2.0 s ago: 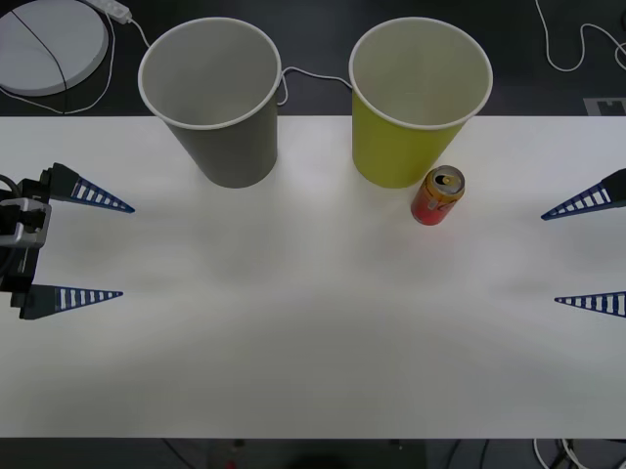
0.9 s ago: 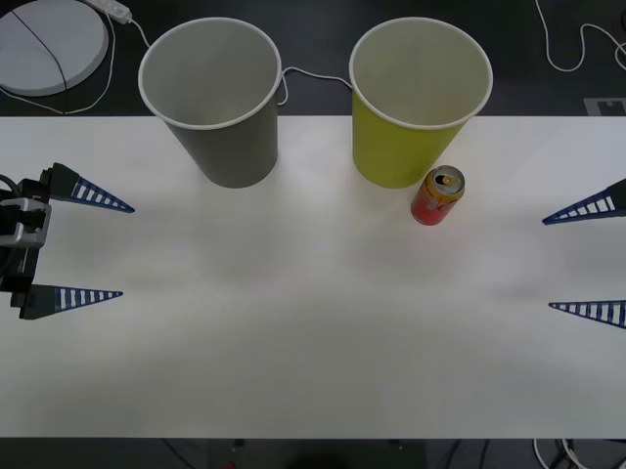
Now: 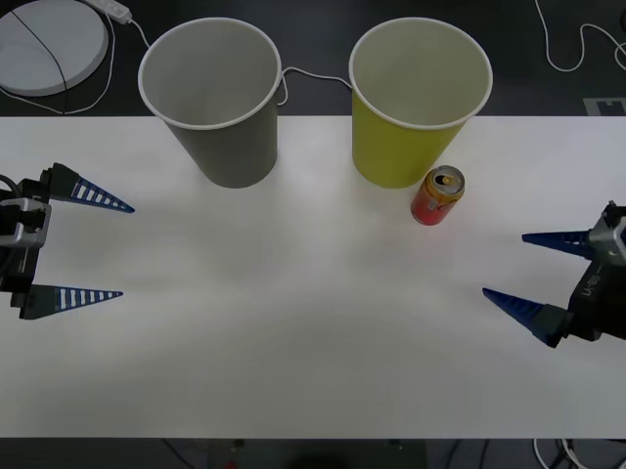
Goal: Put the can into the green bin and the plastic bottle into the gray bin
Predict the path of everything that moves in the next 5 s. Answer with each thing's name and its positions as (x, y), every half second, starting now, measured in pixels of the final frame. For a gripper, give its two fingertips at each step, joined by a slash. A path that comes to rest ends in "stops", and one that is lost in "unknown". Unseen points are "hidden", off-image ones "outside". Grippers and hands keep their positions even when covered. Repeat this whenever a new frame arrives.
orange and red soda can: (437, 195) (437, 195) (437, 195) (437, 195) (437, 195) (437, 195) (437, 195) (437, 195) (434, 198) (440, 200) (450, 203)
robot's right gripper: (492, 293)/(526, 240) (476, 273)/(524, 236) (475, 260)/(530, 233) (463, 248)/(516, 221) (444, 240)/(493, 212) (430, 233)/(477, 204) (416, 223)/(462, 195) (402, 213)/(449, 186) (399, 205)/(441, 181) (415, 196)/(426, 190) (426, 202)/(437, 194)

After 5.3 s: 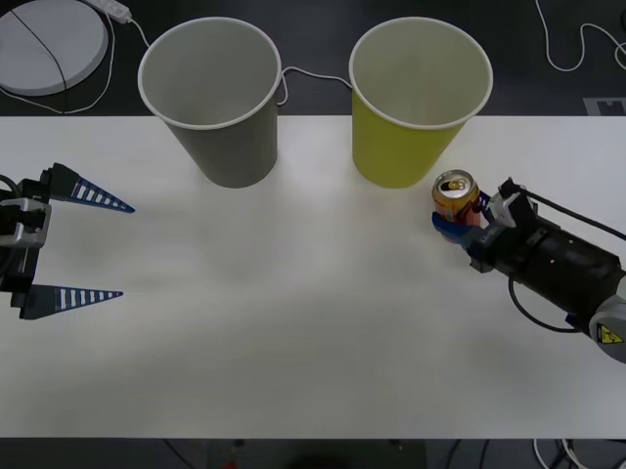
orange and red soda can: (457, 205) (475, 197) (511, 189) (552, 180) (588, 143) (577, 84) (529, 38) (465, 34) (437, 59) (419, 89) (404, 117)
robot's right gripper: (436, 209)/(446, 199) (451, 205)/(460, 194) (490, 199)/(500, 186) (527, 197)/(537, 183) (568, 167)/(577, 152) (559, 107)/(568, 92) (508, 59)/(518, 47) (449, 50)/(458, 39) (423, 52)/(434, 39) (420, 70)/(457, 21) (466, 72)/(499, 19)

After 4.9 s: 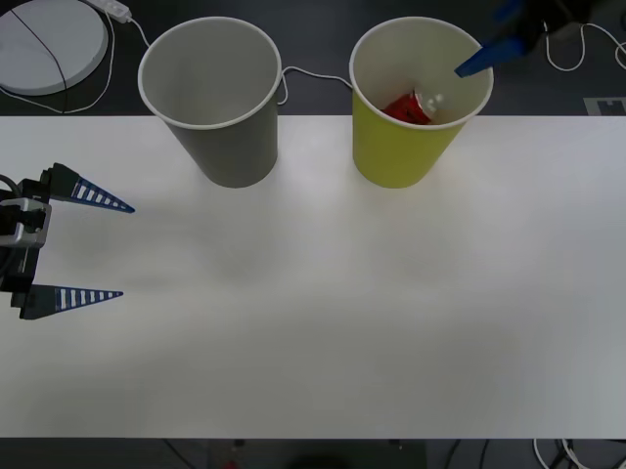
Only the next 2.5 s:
robot's right gripper: (460, 70)/(493, 19) (503, 120)/(527, 59) (539, 189)/(543, 116) (554, 250)/(544, 172) (552, 273)/(543, 197) (549, 293)/(541, 219)

